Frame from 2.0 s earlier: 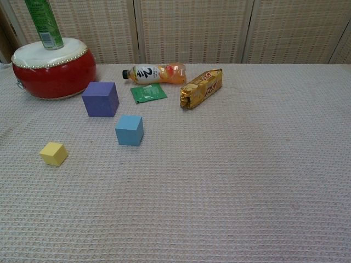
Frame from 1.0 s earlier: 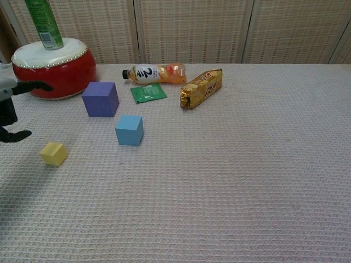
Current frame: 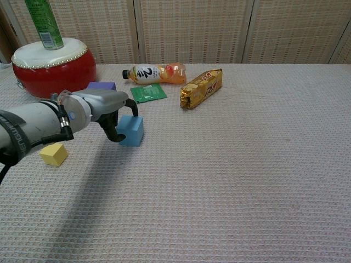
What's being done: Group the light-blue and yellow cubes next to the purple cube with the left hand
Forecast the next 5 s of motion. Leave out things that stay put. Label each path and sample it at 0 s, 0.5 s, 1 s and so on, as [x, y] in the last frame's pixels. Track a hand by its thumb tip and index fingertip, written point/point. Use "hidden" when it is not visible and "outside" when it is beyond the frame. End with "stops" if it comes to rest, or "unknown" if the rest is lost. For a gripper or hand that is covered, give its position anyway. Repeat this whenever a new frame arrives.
light-blue cube: [130, 131] [123, 124] [101, 117] [91, 120] [92, 120] [92, 120] [92, 120] [92, 120] [93, 118] [95, 117] [96, 116]
grey robot hand: [125, 136]/[136, 116] [118, 128]/[127, 109] [95, 119]/[105, 102] [86, 122]/[95, 105] [88, 120]/[99, 104] [91, 126]/[106, 107] [70, 151]/[90, 126] [66, 149]/[88, 124] [65, 148]/[88, 123] [70, 148]/[92, 123] [72, 148]/[93, 123]

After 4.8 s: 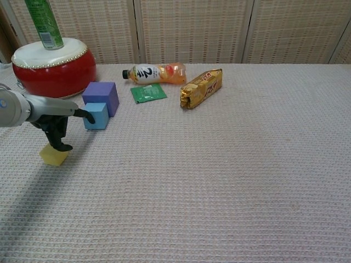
yellow cube: [54, 154] [54, 154] [54, 154] [54, 154] [54, 154] [54, 154] [56, 152] [84, 133] [96, 135] [94, 135] [92, 135]
grey robot hand: [72, 147]/[94, 123] [71, 148]/[92, 123] [73, 152]/[95, 125] [61, 161]/[89, 129] [39, 160]/[62, 140] [44, 159]/[61, 144] [49, 155]/[62, 141] [77, 136]/[87, 122] [90, 139]/[99, 124] [87, 138]/[97, 125] [83, 143]/[98, 126]

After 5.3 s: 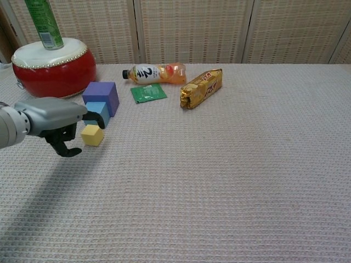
yellow cube: [92, 135] [90, 136] [91, 136] [92, 136] [93, 135] [94, 133] [95, 131] [92, 127] stops
grey robot hand: [81, 150]/[103, 128] [70, 159]/[94, 135] [69, 161]/[93, 137] [62, 164]/[84, 145] [68, 163]/[90, 143] [71, 163]/[93, 143] [74, 161]/[95, 139] [72, 156]/[91, 136] [71, 155]/[89, 135] [73, 158]/[92, 139] [53, 146]/[81, 115]

